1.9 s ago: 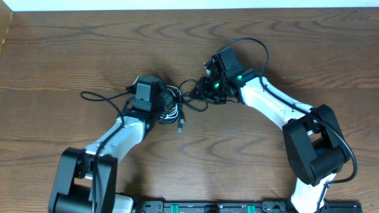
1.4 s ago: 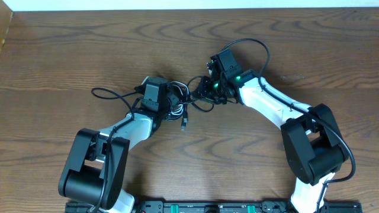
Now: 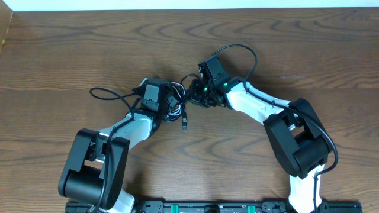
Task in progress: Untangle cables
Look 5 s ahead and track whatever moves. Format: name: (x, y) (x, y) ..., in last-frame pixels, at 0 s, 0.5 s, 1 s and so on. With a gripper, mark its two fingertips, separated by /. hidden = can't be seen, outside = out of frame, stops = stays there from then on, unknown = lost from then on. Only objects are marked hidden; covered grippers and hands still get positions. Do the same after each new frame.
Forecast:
black cable: (180, 99) (176, 97) (175, 96) (174, 96) (174, 95) (174, 95) (174, 81) (179, 90) stops
white cable: (175, 101) (174, 99) (173, 99) (172, 99) (171, 99) (170, 98) (171, 89) (171, 93) (174, 92) stops
robot's left gripper: (170, 98)/(171, 98) (170, 98)/(171, 97) (170, 98)/(171, 97) (169, 98)/(171, 96) (159, 99)/(173, 85) (160, 107)/(171, 95) (157, 107)/(167, 94) (152, 106)/(160, 96) stops
robot's right gripper: (189, 97)/(189, 97) (182, 90)/(182, 90) (178, 90)/(178, 90) (174, 89)/(174, 89) (177, 88)/(177, 88) (177, 87)/(177, 87) (185, 69)/(185, 69) (201, 53)/(201, 53) (202, 62)/(203, 65) (206, 88)/(211, 94) (200, 96)/(207, 100)

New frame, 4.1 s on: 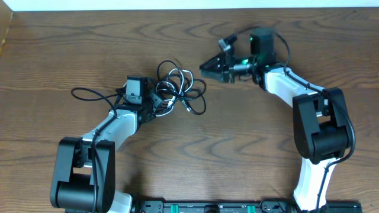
black cable: (178, 89) (178, 90) (178, 90) (177, 89) (175, 87) (174, 86) (174, 86) (174, 87) (175, 88) (177, 86) (177, 79)
white cable: (174, 92) (174, 92) (174, 92) (172, 91) (171, 89) (169, 88) (169, 88) (169, 89) (169, 91) (170, 89) (171, 84)
robot's right gripper: (201, 69)/(202, 73) (207, 90)/(214, 97) (196, 95)/(203, 98) (187, 87)/(190, 89) (179, 78)/(185, 80) (203, 72)/(210, 77) (192, 67)/(193, 69) (188, 74)/(188, 75) (189, 78)/(189, 78) (191, 75)/(191, 75) (193, 55)/(193, 55)

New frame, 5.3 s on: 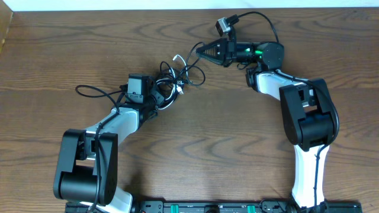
black cable: (177, 75) (178, 72) (173, 87) (172, 91) (172, 91) (172, 91) (172, 91) (172, 91) (172, 91) (172, 92) (170, 93)
white cable: (172, 83) (171, 82) (168, 92) (168, 93) (168, 93) (167, 93) (166, 93) (166, 94) (165, 94) (164, 95) (162, 96)
robot's left gripper: (156, 100)/(160, 95) (156, 100)/(157, 98) (151, 99)/(151, 98) stops
robot's right gripper: (198, 51)/(198, 51) (219, 39)/(219, 39) (236, 33)/(236, 33) (200, 54)/(200, 56) (209, 75)/(212, 77) (186, 91)/(198, 83) (178, 95)/(183, 87) (183, 104)/(185, 93) (181, 102)/(182, 94) (180, 107)/(180, 99) (176, 108)/(177, 103)

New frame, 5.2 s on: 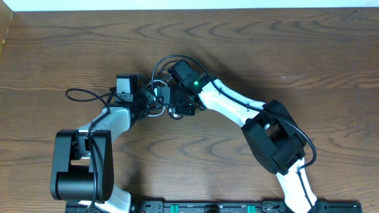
black cable: (169, 93) (169, 96) (168, 101) (165, 102) (164, 101) (170, 105) (170, 106) (171, 106) (171, 108) (170, 112) (168, 114)
white cable: (162, 96) (161, 98) (159, 100) (159, 101) (163, 102) (168, 103) (168, 104) (169, 105) (170, 107) (171, 110) (166, 112)
robot's left gripper: (149, 99)/(151, 97) (149, 99)/(151, 97) (149, 99)/(151, 97) (149, 99)/(151, 97) (150, 99)/(152, 97) (150, 99)/(152, 96) (146, 111)/(156, 99) (142, 116)/(155, 104) (159, 122)/(166, 119) (154, 146)/(162, 143) (144, 111)/(165, 106)
robot's right gripper: (175, 107)/(175, 107) (173, 111)/(173, 111) (168, 116)/(168, 116) (173, 108)/(173, 108) (183, 89)/(183, 89) (192, 91)/(194, 86) (199, 91)/(209, 80) (203, 96)/(222, 82) (210, 105)/(231, 94) (213, 103)/(235, 91) (214, 102)/(235, 91)

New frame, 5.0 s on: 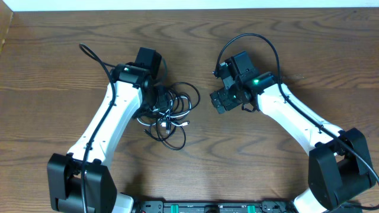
black cable: (168, 114) (168, 114) (168, 114) (170, 82) (167, 81) (171, 99) (182, 105) (193, 99) (205, 91) (211, 93) (211, 93)
white cable: (166, 112) (166, 112) (165, 111) (167, 85) (166, 85) (170, 101) (180, 104) (184, 96) (186, 87) (193, 92) (193, 92)
robot's left gripper: (144, 111)/(165, 106) (144, 115)/(160, 110) (149, 104)/(157, 101) (162, 84)/(163, 83) (157, 78)/(158, 77) (170, 87)/(171, 87) (178, 89)/(179, 88) (166, 82)/(167, 81) (117, 71)/(118, 70) (63, 96)/(62, 95) (110, 90)/(115, 81)
robot's right gripper: (214, 102)/(235, 91) (214, 102)/(236, 91) (214, 102)/(236, 91) (213, 101)/(236, 91) (204, 90)/(219, 85) (187, 84)/(206, 80) (176, 85)/(196, 81) (191, 86)/(214, 86) (204, 78)/(227, 82) (212, 74)/(235, 79) (212, 74)/(235, 79)

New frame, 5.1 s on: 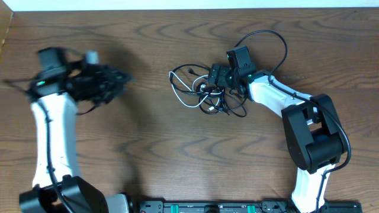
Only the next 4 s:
black cable: (211, 93) (211, 93) (212, 93) (213, 92) (209, 92) (187, 98) (151, 112) (138, 110) (139, 102)
white cable: (193, 92) (194, 92) (198, 93) (200, 92) (197, 90) (179, 93) (144, 104) (133, 98) (132, 83)
robot's left gripper: (124, 85)/(131, 76) (170, 83)/(181, 76) (179, 89)/(190, 83) (185, 88)/(187, 87) (185, 69)/(186, 68) (153, 58)/(154, 57) (126, 59)/(127, 58) (132, 49)/(133, 49) (118, 13)/(118, 13)
robot's right gripper: (212, 74)/(235, 79) (211, 74)/(234, 79) (211, 74)/(235, 79) (211, 74)/(235, 79) (211, 74)/(235, 79) (211, 74)/(235, 79) (196, 79)/(216, 78) (178, 96)/(192, 89) (166, 110)/(176, 96)

